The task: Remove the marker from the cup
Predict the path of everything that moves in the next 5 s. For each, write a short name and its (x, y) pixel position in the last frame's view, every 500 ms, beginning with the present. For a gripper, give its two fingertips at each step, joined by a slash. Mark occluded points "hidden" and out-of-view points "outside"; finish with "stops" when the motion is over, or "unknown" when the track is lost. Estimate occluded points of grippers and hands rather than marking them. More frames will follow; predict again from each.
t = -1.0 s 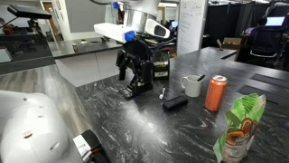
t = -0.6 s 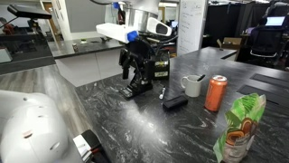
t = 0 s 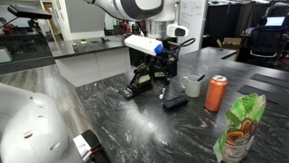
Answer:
gripper: (167, 84)/(152, 76) (178, 77)/(167, 68) (191, 68)/(182, 60) (200, 70)/(194, 62) (200, 71)/(194, 63) (202, 78)/(197, 69) (206, 80)/(204, 73) (206, 79)/(206, 76) (208, 78)/(208, 78) (205, 83)/(205, 80) (205, 83)/(203, 80)

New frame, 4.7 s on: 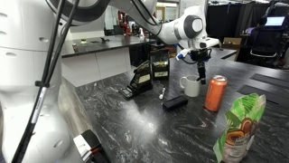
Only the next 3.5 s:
marker with black cap: (194, 84) (194, 84) (194, 84) (193, 77) (192, 64) (184, 66) (174, 84) (169, 94)
gripper: (204, 84)/(203, 79) (205, 83)/(204, 81) (206, 82)/(206, 81) (210, 73)/(210, 72) (213, 54)/(213, 54) (197, 62)/(197, 61) (186, 85)/(185, 85) (185, 92)/(181, 88)

